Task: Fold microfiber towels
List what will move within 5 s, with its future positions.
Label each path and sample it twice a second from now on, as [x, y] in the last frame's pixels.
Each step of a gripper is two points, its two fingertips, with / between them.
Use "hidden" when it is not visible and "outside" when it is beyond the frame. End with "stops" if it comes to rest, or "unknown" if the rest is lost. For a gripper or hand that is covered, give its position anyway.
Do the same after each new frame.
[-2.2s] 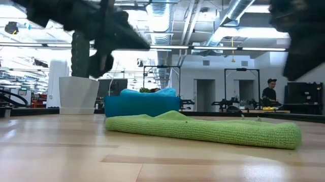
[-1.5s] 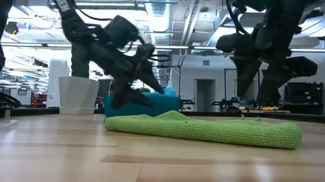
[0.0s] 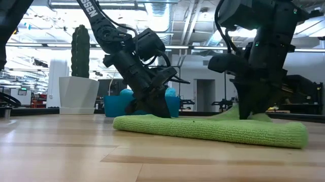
green microfiber towel: [212, 127] [212, 128] [212, 128] [225, 129] [231, 125] [241, 119] [243, 109] [245, 103] [246, 105] [246, 112] [244, 120]
robot's left gripper: [168, 122]/[168, 122] [169, 122]/[169, 121] [170, 121]/[171, 120] [171, 120]/[172, 120] [177, 102]/[177, 102] [175, 98]/[175, 98] [166, 76]/[166, 76] [145, 87]/[145, 87] [146, 85]/[146, 85] [146, 83]/[146, 83] [145, 79]/[145, 79]
robot's right gripper: [242, 121]/[251, 123] [235, 113]/[257, 118] [240, 118]/[263, 121] [253, 125]/[257, 126] [251, 105]/[251, 105] [266, 82]/[267, 82] [271, 54]/[271, 56] [285, 39]/[284, 42] [304, 48]/[301, 52] outside/[311, 62] outside/[301, 64]

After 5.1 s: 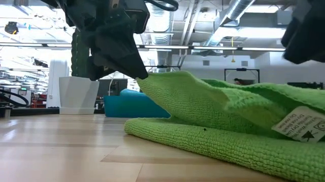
green microfiber towel: [244, 121] [242, 124] [241, 126] [239, 129] [238, 131] [238, 133] [239, 135] [243, 135] [245, 134] [247, 134] [253, 133]
robot's left gripper: [145, 79]/[145, 79] [146, 75]/[148, 68] [138, 100]/[145, 81] [145, 100]/[154, 82] [164, 94]/[177, 77] [166, 136]/[178, 127] [174, 128]/[189, 116] [183, 97]/[195, 81] [157, 116]/[172, 103] [179, 132]/[196, 124] [189, 159]/[206, 159]
robot's right gripper: [314, 20]/[288, 59] [258, 31]/[249, 55] [255, 41]/[247, 61] [268, 35]/[255, 56] outside outside [269, 79]/[259, 90] outside outside outside outside

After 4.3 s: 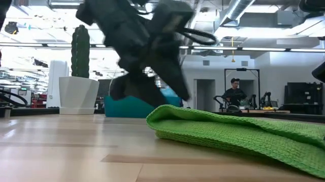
green microfiber towel: [245, 134] [251, 133] [256, 132] [249, 112] [199, 97] [172, 83] [154, 78] [151, 84] [148, 90] stops
robot's left gripper: [171, 113]/[186, 101] [189, 157]/[209, 156] [209, 162]/[210, 161] [218, 82]/[219, 82] [185, 73]/[185, 73] [152, 62]/[152, 62] [139, 67]/[139, 67] [131, 77]/[134, 77] [122, 64]/[126, 66] [141, 0]/outside [116, 1]/outside
robot's right gripper: outside outside outside outside outside outside outside/[305, 4] outside/[307, 2] outside outside [234, 8]/[236, 12]

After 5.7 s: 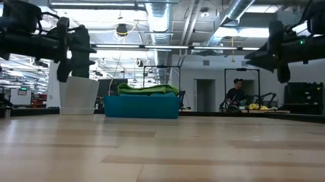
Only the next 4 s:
robot's left gripper: [97, 61]/[98, 52] [90, 40]/[86, 28] [87, 47]/[82, 37] stops
robot's right gripper: [244, 57]/[246, 63] [246, 67]/[249, 72] stops

